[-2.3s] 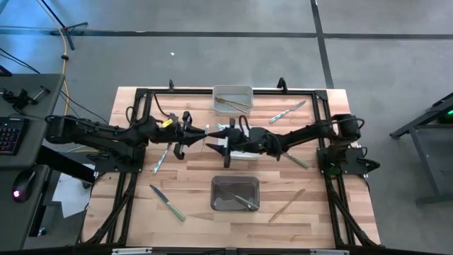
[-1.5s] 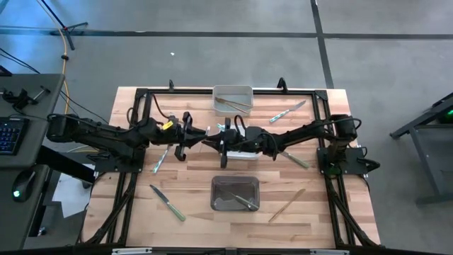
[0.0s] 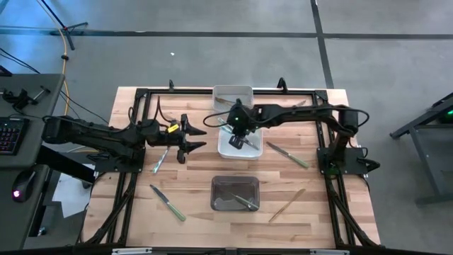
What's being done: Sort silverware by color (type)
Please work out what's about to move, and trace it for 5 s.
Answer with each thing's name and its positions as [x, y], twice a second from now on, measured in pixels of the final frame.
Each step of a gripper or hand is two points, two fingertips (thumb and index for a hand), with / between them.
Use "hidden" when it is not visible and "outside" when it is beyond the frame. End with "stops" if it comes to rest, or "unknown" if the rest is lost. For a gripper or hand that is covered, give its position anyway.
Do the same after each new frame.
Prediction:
green-handled knife: [288, 155] [288, 155] [288, 155] [288, 155] [288, 155] [288, 155] [289, 157] [291, 161] [291, 167] [289, 174] [287, 181]
robot's left gripper: [207, 134]/[206, 143] [207, 135]/[207, 143] [207, 137]/[207, 146] [207, 143]/[207, 152] [210, 152]/[209, 160] [209, 158]/[208, 167] [209, 161]/[207, 170] stops
robot's right gripper: [232, 132]/[232, 132] [232, 135]/[234, 132] [244, 135]/[244, 134] [268, 145]/[268, 145] [290, 154]/[292, 150] [292, 159]/[295, 155] [292, 160]/[293, 159] [287, 165]/[287, 164] [292, 173]/[292, 173] [288, 181]/[288, 181] [286, 187]/[289, 183]

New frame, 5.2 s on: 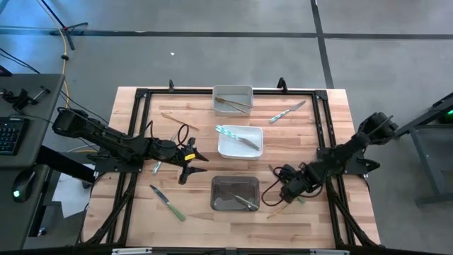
green-handled knife: [287, 184] [285, 187] [272, 191] [255, 195] [246, 196] [239, 195] [232, 195] stops
robot's left gripper: [208, 162]/[207, 171] [208, 162]/[207, 171] [208, 163]/[206, 171] [208, 162]/[207, 171] [208, 162]/[207, 171] [208, 162]/[207, 171] [208, 162]/[207, 171] [208, 162]/[206, 171] [207, 157]/[207, 166] [198, 160]/[199, 164] [191, 132]/[192, 135]
robot's right gripper: [286, 187]/[290, 183] [288, 188]/[288, 187] [285, 187]/[285, 187] [259, 197]/[259, 196] [244, 193]/[244, 193] [238, 191]/[238, 191] [239, 190]/[240, 184] [243, 188]/[243, 188] [259, 167]/[259, 167] [263, 165]/[263, 165] [262, 165]/[262, 165]

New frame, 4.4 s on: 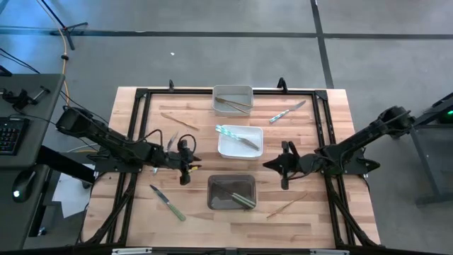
gold knife: [180, 122] [180, 122] [180, 122] [180, 122] [180, 122] hidden [194, 109] [214, 101] [232, 103] stops
human hand: outside outside outside outside outside outside outside outside [214, 254]/[219, 249] [212, 244]/[216, 239] [211, 244]/[212, 237]
robot's left gripper: [200, 161]/[201, 166] [191, 137]/[192, 140] [185, 121]/[186, 127] [185, 116]/[186, 123] [187, 122]/[186, 127] [187, 125]/[187, 125] [200, 111]/[200, 112] [223, 101]/[223, 101] [241, 102]/[241, 102] [237, 103]/[237, 104] [233, 101]/[233, 104]

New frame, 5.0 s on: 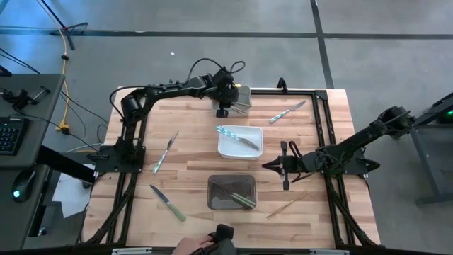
blue patterned knife: [287, 111] [287, 111] [287, 111] [287, 111] [287, 111] [289, 115] [291, 118] [292, 121] [272, 132] [240, 135] [238, 135]
human hand: [211, 244]/[212, 237] [200, 254]/[204, 250] outside outside outside outside outside outside outside outside outside
robot's left gripper: [233, 101]/[233, 104] [231, 101]/[231, 101] [213, 119]/[213, 119] [206, 136]/[206, 136] stops
robot's right gripper: [262, 167]/[262, 167] [262, 167]/[262, 167] [261, 145]/[262, 145] [274, 126]/[276, 120] [280, 118]/[281, 112] [276, 120]/[276, 115] [276, 120]/[276, 119] [279, 116]/[279, 115] [259, 119]/[260, 118] [228, 119]/[228, 119] [224, 124]/[224, 124]

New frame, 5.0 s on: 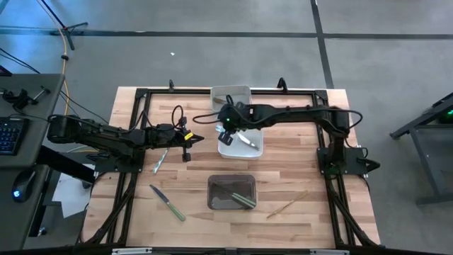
green-handled knife: [168, 203] [168, 203] [168, 203] [168, 203] [168, 203] hidden hidden hidden hidden [199, 185] [223, 192]
robot's left gripper: [204, 139]/[204, 139] [203, 139]/[203, 139] [203, 143]/[203, 143] [202, 159]/[202, 159] [181, 193]/[180, 195] [180, 210]/[178, 216] [181, 211]/[180, 213] [181, 209]/[179, 212] [197, 198]/[195, 201] [215, 194]/[214, 198] [239, 199]/[238, 202]
robot's right gripper: [224, 124]/[224, 124] [223, 130]/[223, 129] [227, 132]/[228, 128] [235, 146]/[235, 145] [246, 155]/[246, 155] [246, 155]/[246, 155] [246, 156]/[246, 156] [246, 156]/[246, 156] [246, 156]/[246, 156] [247, 157]/[247, 157] [263, 150]/[263, 150]

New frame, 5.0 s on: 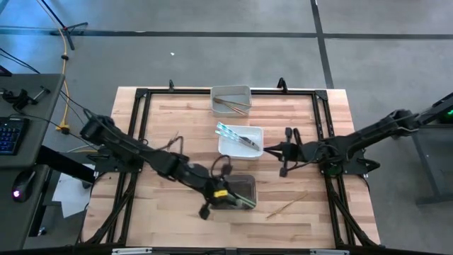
gold knife: [287, 205] [287, 205] [287, 205] [287, 205] [287, 205] [287, 205] [287, 205] hidden hidden [279, 188] [281, 153]
robot's left gripper: [239, 199]/[238, 202] [249, 194]/[248, 196] [246, 191]/[245, 193] [244, 192]/[242, 198] [234, 202]/[234, 202] [218, 186]/[218, 186] [207, 178]/[207, 179] [207, 179]/[207, 179] [207, 175]/[207, 175] [206, 171]/[206, 171] [206, 166]/[206, 166]
robot's right gripper: [263, 150]/[263, 150] [267, 149]/[267, 149] [267, 149]/[267, 149] [267, 149]/[267, 149] [268, 152]/[268, 152] [268, 182]/[268, 182] [276, 216]/[275, 209] [271, 215]/[270, 210] [269, 210]/[269, 210] [260, 196]/[260, 196] [267, 150]/[267, 150]

